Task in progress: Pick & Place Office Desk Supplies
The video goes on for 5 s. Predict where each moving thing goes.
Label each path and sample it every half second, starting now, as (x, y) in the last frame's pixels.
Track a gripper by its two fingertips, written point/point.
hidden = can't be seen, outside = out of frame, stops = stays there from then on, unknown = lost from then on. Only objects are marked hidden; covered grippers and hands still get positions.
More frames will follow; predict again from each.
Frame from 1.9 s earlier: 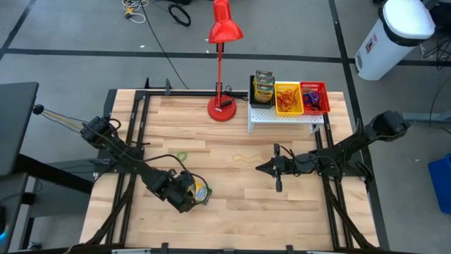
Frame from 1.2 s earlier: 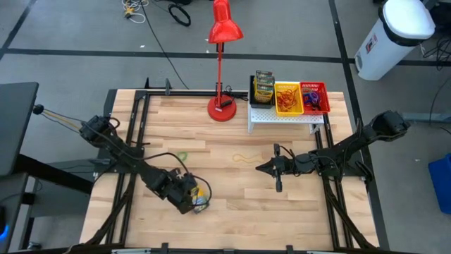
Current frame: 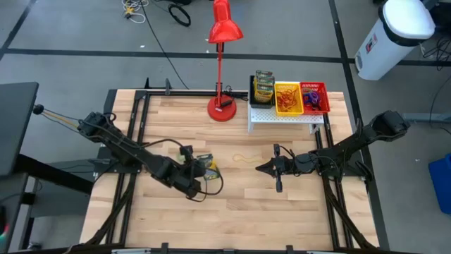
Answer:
small yellow and blue package: (209, 167) (215, 161) (220, 161) (225, 160) (230, 160) (230, 160) (241, 144) (252, 127) (263, 111) (266, 99) (264, 97)
robot's left gripper: (203, 163)/(203, 163) (210, 157)/(210, 157) (216, 148)/(216, 148) (229, 159)/(229, 159) (228, 158)/(228, 158) (229, 158)/(229, 159) (228, 158)/(227, 161) (205, 155)/(207, 163) (208, 173)/(207, 180) (205, 163)/(205, 165) (206, 159)/(206, 159)
robot's right gripper: (256, 169)/(256, 168) (256, 169)/(256, 168) (256, 169)/(256, 168) (255, 162)/(256, 160) (240, 166)/(245, 152) (233, 163)/(236, 153) (234, 162)/(235, 159) (235, 161)/(235, 158) (268, 115)/(270, 112) (272, 98)/(273, 94) (268, 98)/(269, 94)

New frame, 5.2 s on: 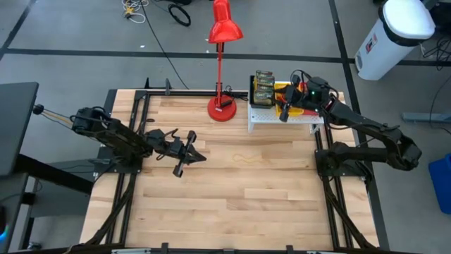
yellow rubber band: (247, 159) (247, 159) (247, 159) (247, 159) (247, 159) (247, 159) (247, 159) hidden hidden hidden (290, 102)
robot's right gripper: (268, 98)/(270, 91) (271, 94)/(277, 82) (270, 115)/(271, 113) (260, 153)/(261, 150) (252, 163)/(252, 158) (248, 163)/(249, 154) (246, 165)/(248, 157) (249, 160)/(249, 160) (257, 150)/(257, 150) (276, 118)/(276, 118) (298, 92)/(298, 92)

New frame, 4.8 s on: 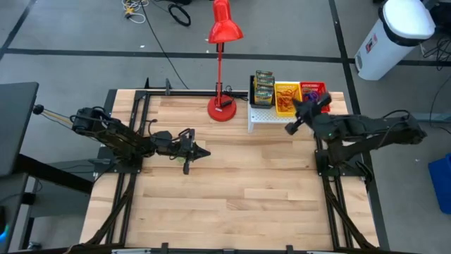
green hair tie: (182, 157) (182, 157) (182, 157) (182, 157) (182, 157) hidden hidden hidden hidden hidden (206, 150)
robot's left gripper: (211, 153)/(211, 154) (211, 153)/(211, 154) (211, 153)/(211, 154) (211, 152)/(211, 153) (213, 152)/(213, 152) (209, 161)/(210, 163) (187, 151)/(190, 155) (179, 151)/(181, 156) (174, 150)/(176, 155) (171, 154)/(173, 157) (196, 143)/(197, 144)
robot's right gripper: (291, 100)/(291, 100) (297, 88)/(297, 88) (289, 94)/(293, 91) (275, 115)/(279, 110) (261, 154)/(261, 152) (256, 160)/(256, 160) (254, 163)/(254, 162) stops

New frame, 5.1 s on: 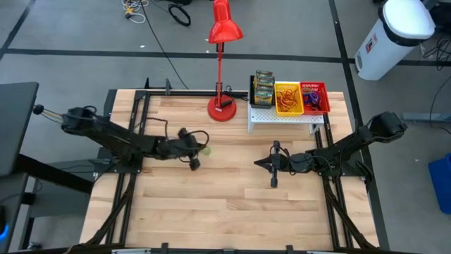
green hair tie: (206, 150) (228, 156) (235, 154) (235, 153) (234, 153) (234, 154) (248, 144) (280, 116) (307, 91) hidden hidden
robot's left gripper: (204, 145)/(204, 145) (226, 152)/(226, 152) (234, 149)/(234, 150) (234, 150)/(234, 150) (233, 149)/(233, 150) (234, 153)/(234, 153) (225, 149)/(226, 159) (197, 144)/(197, 150) (192, 142)/(192, 143) (187, 136)/(187, 136) (181, 132)/(181, 132)
robot's right gripper: (254, 163)/(254, 163) (254, 160)/(254, 159) (243, 162)/(246, 152) (233, 157)/(236, 150) (233, 158)/(236, 152) (234, 154)/(235, 152) (238, 147)/(239, 146) (286, 112)/(287, 111) (316, 93)/(317, 93) (308, 90)/(311, 89) (309, 88)/(321, 84)

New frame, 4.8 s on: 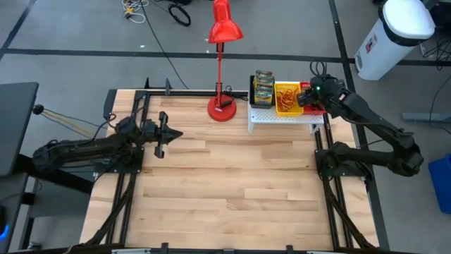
robot's left gripper: (183, 133)/(183, 134) (177, 130)/(177, 131) (173, 128)/(173, 129) (172, 122)/(172, 122) stops
robot's right gripper: (309, 89)/(317, 86) (306, 92)/(310, 90) (303, 114)/(303, 113) (294, 118)/(294, 118) (288, 125)/(288, 125) (291, 116)/(291, 116) (289, 119)/(289, 119) (300, 106)/(300, 106) (295, 111)/(295, 111) (292, 113)/(292, 113) (289, 120)/(289, 119)

